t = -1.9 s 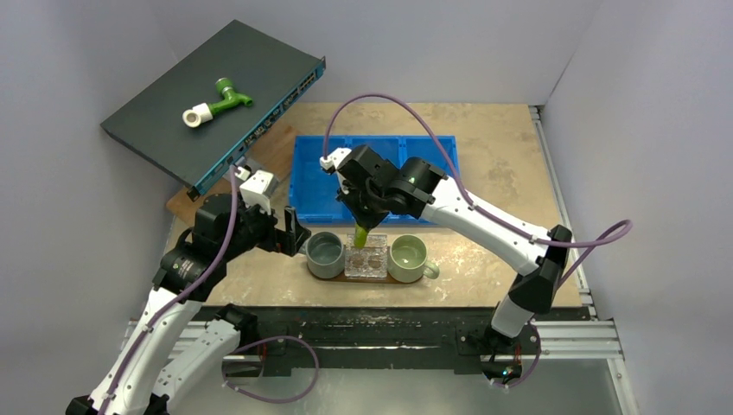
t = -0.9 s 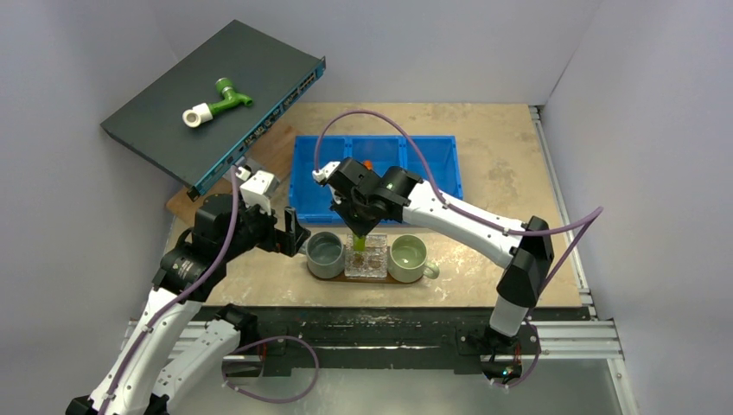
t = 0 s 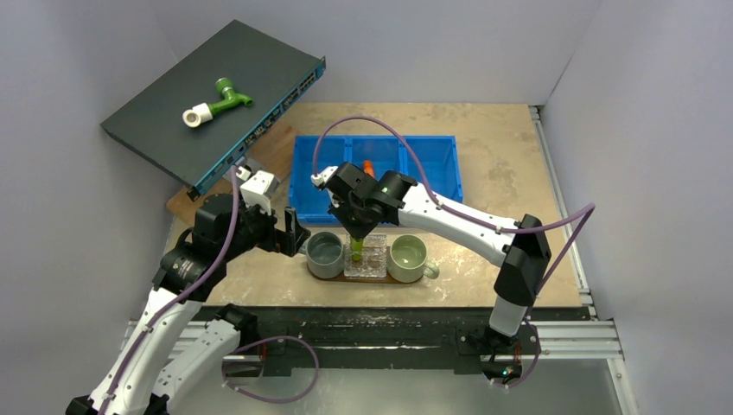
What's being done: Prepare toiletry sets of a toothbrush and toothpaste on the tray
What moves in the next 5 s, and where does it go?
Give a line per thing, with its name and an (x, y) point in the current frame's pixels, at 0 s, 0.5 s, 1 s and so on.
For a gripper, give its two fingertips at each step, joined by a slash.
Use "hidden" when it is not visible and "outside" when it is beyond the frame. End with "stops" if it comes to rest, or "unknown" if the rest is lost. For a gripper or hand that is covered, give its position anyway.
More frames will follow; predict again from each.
orange toothpaste tube: (371, 186) (371, 186) (371, 186) (371, 186) (371, 186) (371, 186) (373, 186) (375, 185) (377, 176) (383, 165) (372, 199)
robot's left gripper: (277, 219)/(309, 231) (277, 219)/(309, 231) (277, 219)/(309, 231) (277, 219)/(309, 231) (277, 218)/(310, 231) (278, 217)/(310, 229) (278, 217)/(310, 229) (279, 217)/(311, 229) (279, 217)/(311, 229) (286, 218)/(317, 229) (311, 205)/(335, 218)
robot's right gripper: (354, 234)/(354, 234) (345, 234)/(356, 224) (346, 198)/(361, 188) (360, 172)/(377, 166) (361, 173)/(378, 169) (362, 180)/(377, 177) (365, 180)/(377, 178) (371, 184)/(375, 183) (374, 172)/(377, 171) (380, 159)/(383, 158) (364, 199)/(367, 196)

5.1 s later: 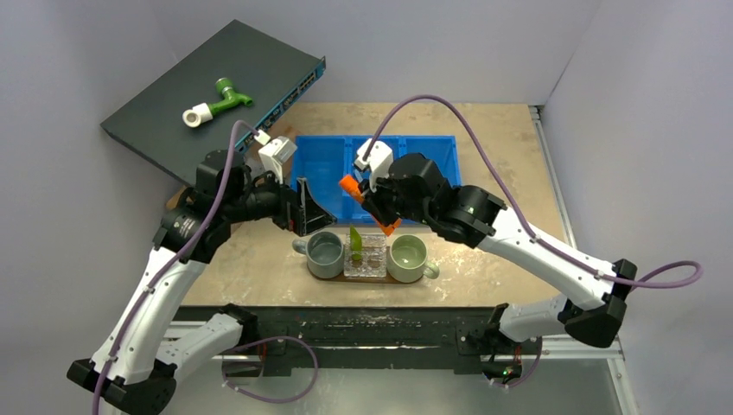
orange toothpaste tube: (370, 205) (371, 230) (363, 246) hidden hidden hidden (350, 243) (346, 226) (348, 217) (352, 219) (353, 223)
robot's left gripper: (313, 205)/(336, 218) (325, 219)/(340, 231) (330, 235)/(338, 245) (333, 249)/(340, 256) (334, 256)/(338, 260) (334, 259)/(337, 262) (331, 255)/(334, 258) (326, 240)/(331, 244) (329, 233)/(333, 237) (335, 234)/(337, 239) (335, 239)/(336, 245)
robot's right gripper: (364, 203)/(367, 200) (366, 229)/(368, 225) (352, 245)/(353, 239) (347, 242)/(347, 236) (345, 252)/(345, 245) (345, 259)/(346, 232) (361, 216)/(376, 188) (373, 196)/(389, 178) (365, 214)/(370, 201) (368, 222)/(367, 210) (370, 221)/(368, 214)

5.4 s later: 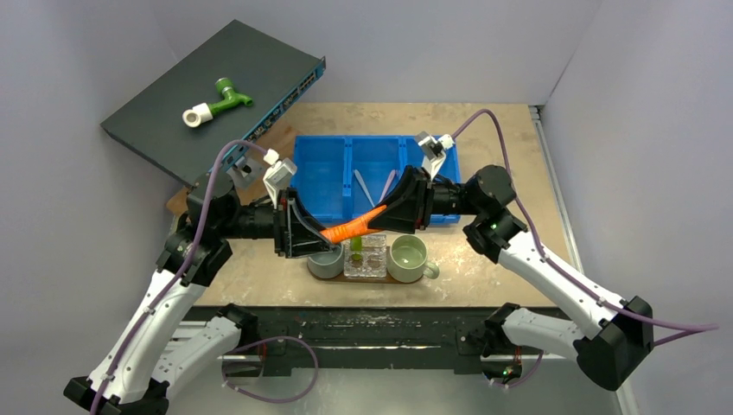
orange toothpaste tube: (355, 227) (357, 227) (358, 227) (363, 220) (386, 213) (391, 220) (384, 228) (378, 232) (376, 234) (375, 237) (374, 242)
robot's left gripper: (336, 239)/(336, 245) (336, 238)/(337, 244) (338, 235)/(339, 243) (325, 219)/(339, 238) (303, 214)/(328, 229) (293, 220)/(322, 233) stops
robot's right gripper: (368, 223)/(366, 217) (367, 223)/(367, 222) (366, 225)/(366, 224) (373, 216)/(373, 216) (399, 208)/(399, 208) (400, 218)/(400, 218) (390, 220)/(390, 220) (381, 226)/(381, 226) (380, 227)/(380, 227) (377, 231)/(377, 230) (376, 235)/(376, 235)

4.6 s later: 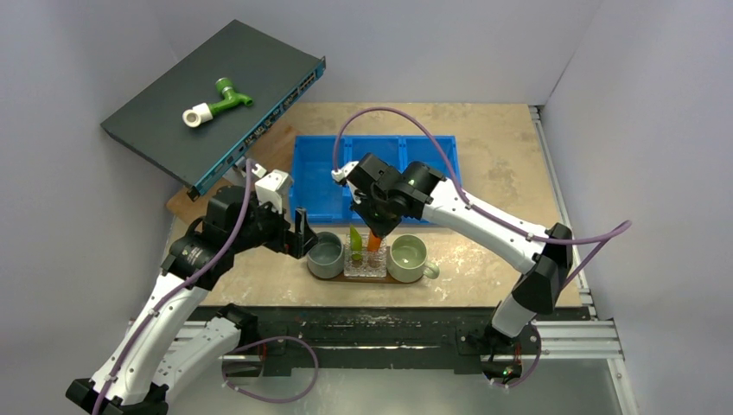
robot's right gripper: (377, 232)/(377, 232) (376, 236)/(376, 236) (376, 238)/(376, 237) (372, 239)/(379, 231) (362, 211)/(374, 201) (366, 189)/(379, 182) (362, 194)/(375, 188) (362, 196)/(374, 190) (364, 198)/(376, 193) (369, 193)/(370, 193) (370, 192)/(370, 192)

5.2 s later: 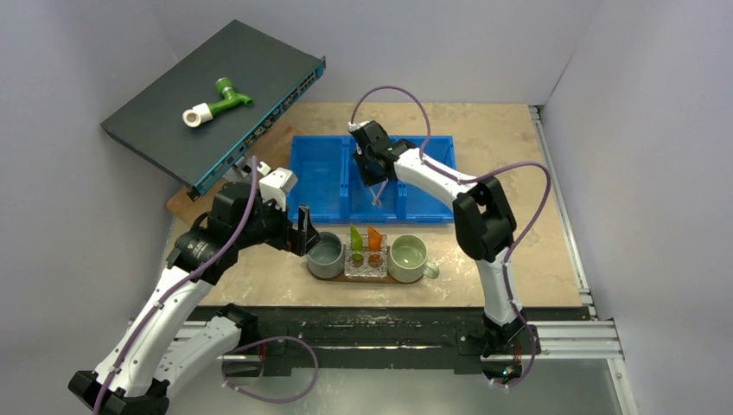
light blue toothbrush: (368, 185) (366, 162) (371, 171) (375, 180) (373, 196) (368, 218) (365, 234) (360, 240) (358, 242) (357, 236) (355, 220)
robot's left gripper: (292, 224)/(322, 237) (292, 224)/(321, 237) (296, 225)/(324, 238) (307, 207)/(333, 220) (323, 213)/(345, 221) (328, 217)/(345, 226) (330, 232)/(342, 240) (333, 244)/(337, 247) (334, 246)/(335, 247) (329, 250)/(329, 250) (323, 237)/(322, 238)
robot's right gripper: (369, 182)/(369, 182) (367, 161)/(367, 161) (371, 150)/(371, 150) (381, 168)/(381, 168) (382, 196)/(382, 196) (375, 224)/(375, 224) (368, 232)/(368, 232) (359, 236)/(359, 236) (362, 236)/(362, 234) (366, 238)/(371, 211) (368, 210)/(377, 181)

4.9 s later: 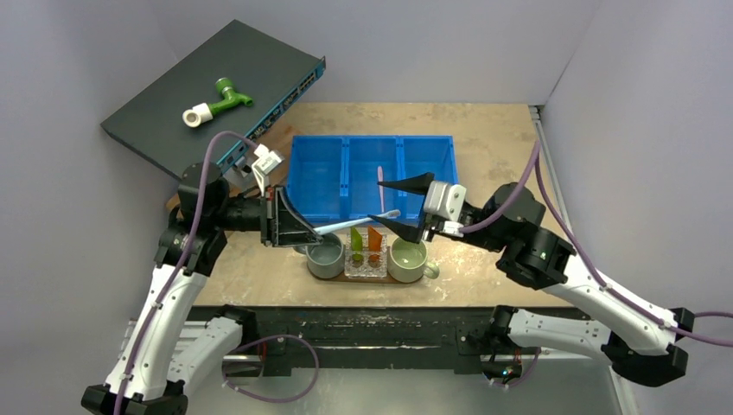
light blue toothbrush: (355, 222) (356, 212) (357, 199) (355, 229) (355, 244) (355, 244) (355, 244) (355, 244) (354, 245) (354, 247) (355, 255)
robot's left gripper: (323, 237)/(323, 238) (320, 228)/(320, 229) (318, 211)/(317, 212) (313, 245)/(312, 247) (314, 250)/(312, 252) (314, 250)/(312, 251) (314, 250)/(312, 251) (314, 250)/(312, 251) (314, 251)/(312, 252) (313, 253)/(311, 255) (319, 248)/(307, 260)
robot's right gripper: (368, 214)/(376, 185) (380, 213)/(387, 176) (400, 238)/(403, 195) (393, 239)/(395, 199) (396, 251)/(393, 224) (390, 252)/(388, 239) (391, 255)/(388, 242) (398, 257)/(395, 244) (394, 254)/(392, 243) (392, 248)/(391, 247) (392, 252)/(392, 252)

